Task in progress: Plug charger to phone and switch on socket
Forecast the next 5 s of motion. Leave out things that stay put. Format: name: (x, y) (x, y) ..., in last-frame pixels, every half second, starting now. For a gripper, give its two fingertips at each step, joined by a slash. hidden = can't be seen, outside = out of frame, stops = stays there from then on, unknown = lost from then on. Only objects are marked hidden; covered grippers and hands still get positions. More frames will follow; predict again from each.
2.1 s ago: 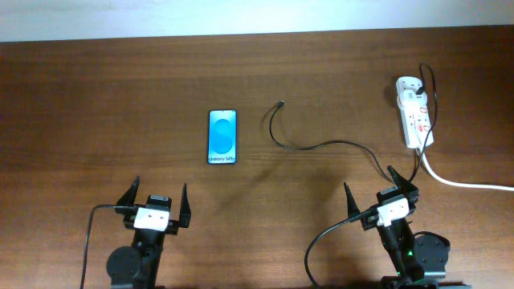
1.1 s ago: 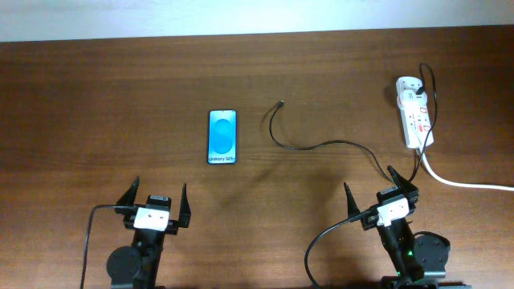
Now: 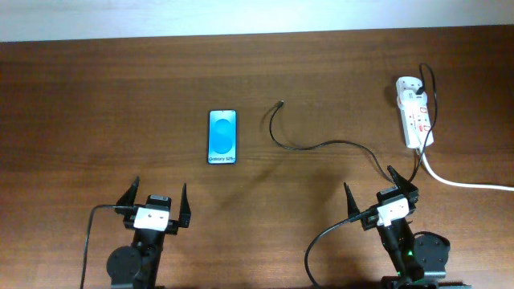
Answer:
blue-screen smartphone: (222, 136) (222, 136) (222, 136) (222, 136) (222, 136) (222, 136) (222, 136) (222, 137) (224, 138) (227, 137) (236, 129)
robot's left gripper: (138, 179)/(183, 186) (138, 179)/(182, 186) (130, 181)/(176, 184) (120, 168)/(169, 172) (118, 113)/(166, 121) (189, 98)/(225, 102) (203, 120)/(238, 117) (208, 137)/(242, 135) (212, 136)/(241, 137) (214, 132)/(240, 133) (215, 121)/(243, 118)
robot's right gripper: (346, 183)/(387, 167) (347, 182)/(388, 167) (350, 178)/(393, 164) (366, 165)/(416, 151) (369, 133)/(415, 122) (345, 128)/(381, 122) stops

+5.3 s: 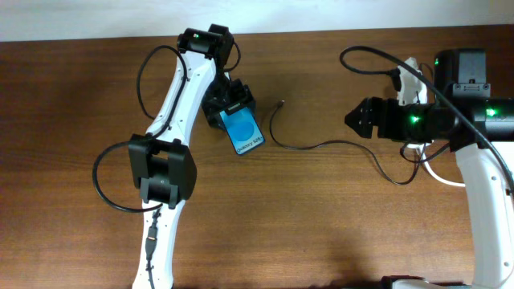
blue-screen smartphone: (240, 125) (267, 113) (274, 110) (276, 109) (279, 109) (365, 86) (368, 99) (302, 53) (257, 58) (243, 64) (241, 66)
robot's left gripper: (228, 127)/(253, 115) (269, 127)/(285, 99) (262, 124)/(275, 97) (272, 120)/(283, 92) (279, 103)/(279, 103) (252, 120)/(272, 112) (233, 120)/(246, 114) (232, 72)/(236, 55) (234, 65)/(239, 40) (238, 50)/(239, 43) (239, 47)/(240, 45)
robot's right gripper: (345, 120)/(378, 124) (339, 106)/(368, 115) (282, 102)/(303, 111) (279, 106)/(285, 108) (283, 107)/(284, 107) (370, 90)/(370, 90) (373, 101)/(373, 101) (306, 60)/(306, 61) (256, 66)/(256, 67) (247, 66)/(247, 67) (247, 58)/(248, 79)

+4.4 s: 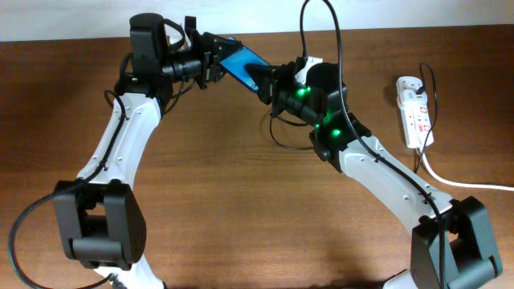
blue-screen smartphone: (243, 64) (242, 65) (240, 67) (221, 81) (207, 90) (205, 91) (205, 91) (210, 90) (215, 82) (214, 71) (214, 71)
black charger cable: (365, 148) (365, 148) (365, 148) (365, 148) (365, 148) (365, 148) (375, 140) (361, 143) (342, 146) (335, 142) (335, 141)
robot's left gripper: (238, 56)/(240, 45) (239, 47)/(239, 45) (238, 49)/(238, 48) (203, 72)/(203, 71) (204, 74)/(204, 73) (203, 74)/(204, 73) (203, 74)/(204, 73) (212, 76)/(212, 75) (216, 59)/(216, 59) (215, 52)/(215, 51) (215, 52)/(215, 51)
robot's right gripper: (247, 70)/(247, 70) (246, 62)/(246, 74) (323, 47)/(327, 73) (295, 84)/(332, 89) (276, 96)/(288, 102) (267, 104)/(274, 108) (285, 96)/(285, 96) (336, 140)/(336, 140) (239, 140)/(239, 140) (229, 135)/(229, 135) (232, 130)/(232, 130)

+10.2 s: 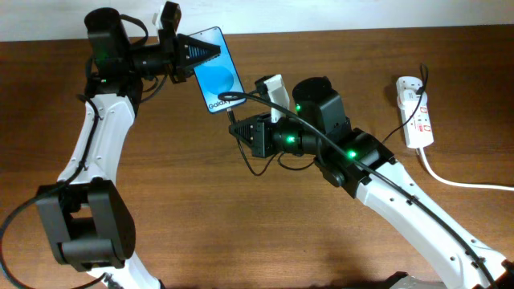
blue-screen smartphone: (218, 70) (226, 76) (231, 122) (240, 139) (243, 134) (246, 133) (249, 135) stops
black charger cable: (334, 141) (336, 143) (347, 169) (347, 171) (349, 166) (350, 164) (351, 164) stops
robot's left gripper: (219, 52)/(219, 51) (229, 57)/(228, 56) (233, 104)/(233, 103) (242, 126)/(243, 125) (246, 112)/(247, 112) (245, 121)/(249, 120) (235, 128)/(243, 126) (214, 102)/(221, 100) (148, 77)/(193, 69) stops
robot's right gripper: (232, 128)/(232, 128) (230, 126)/(240, 122) (300, 120)/(320, 119) (301, 121)/(322, 121) (302, 123)/(323, 123) (303, 124)/(324, 124) (303, 125)/(324, 125) (306, 127)/(327, 127) (471, 105)/(497, 132) (458, 103)/(481, 126) (431, 107)/(456, 126)

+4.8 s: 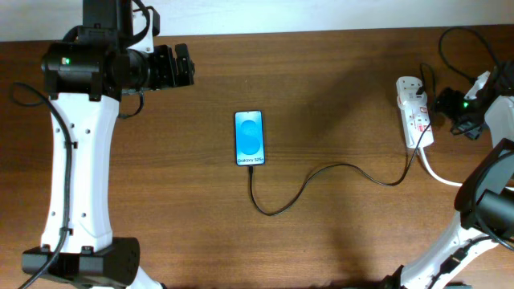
robot's left gripper: (148, 77)/(192, 69) (148, 77)/(192, 69) (148, 77)/(192, 69) (148, 77)/(192, 69) (148, 78)/(192, 69) (148, 77)/(192, 69) (148, 77)/(192, 69) (147, 77)/(192, 69) (146, 82)/(190, 74) (134, 162)/(182, 168) (129, 182)/(174, 184)
robot's right gripper: (432, 102)/(458, 120) (428, 105)/(450, 127) (424, 104)/(445, 126) (414, 109)/(435, 131) (493, 61)/outside (387, 160)/(435, 168) (367, 135)/(416, 125) (359, 175)/(402, 169) stops

